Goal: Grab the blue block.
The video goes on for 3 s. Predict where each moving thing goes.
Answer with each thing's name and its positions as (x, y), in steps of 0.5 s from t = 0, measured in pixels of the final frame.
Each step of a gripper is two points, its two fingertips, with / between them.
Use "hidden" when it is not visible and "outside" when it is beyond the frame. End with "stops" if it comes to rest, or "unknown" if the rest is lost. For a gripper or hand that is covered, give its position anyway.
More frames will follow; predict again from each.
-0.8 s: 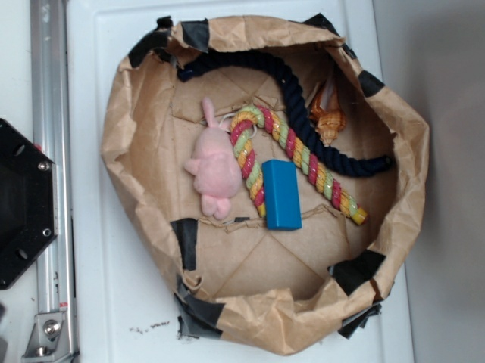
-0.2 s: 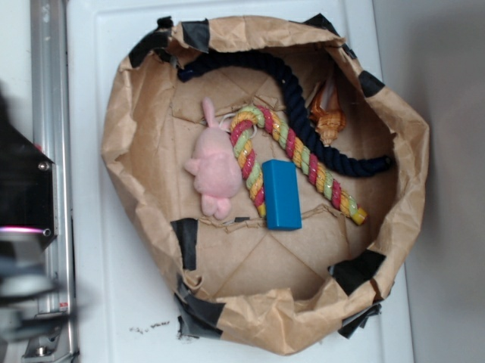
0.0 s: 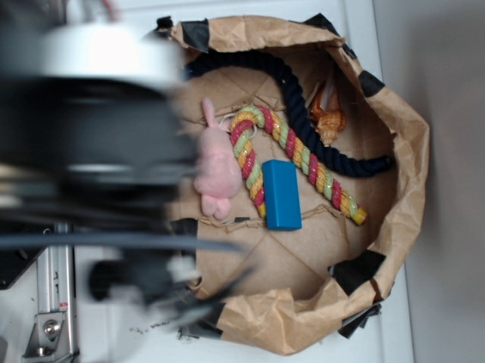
blue block: (282, 194) (282, 194) (282, 194) (285, 193) (294, 189) hidden hidden
black robot gripper: (140, 129)/(136, 216) (238, 114)/(234, 193) (294, 120)/(288, 192) (291, 149)/(285, 214) (297, 156)/(294, 212) (295, 159)/(291, 216) (292, 163)/(288, 221)

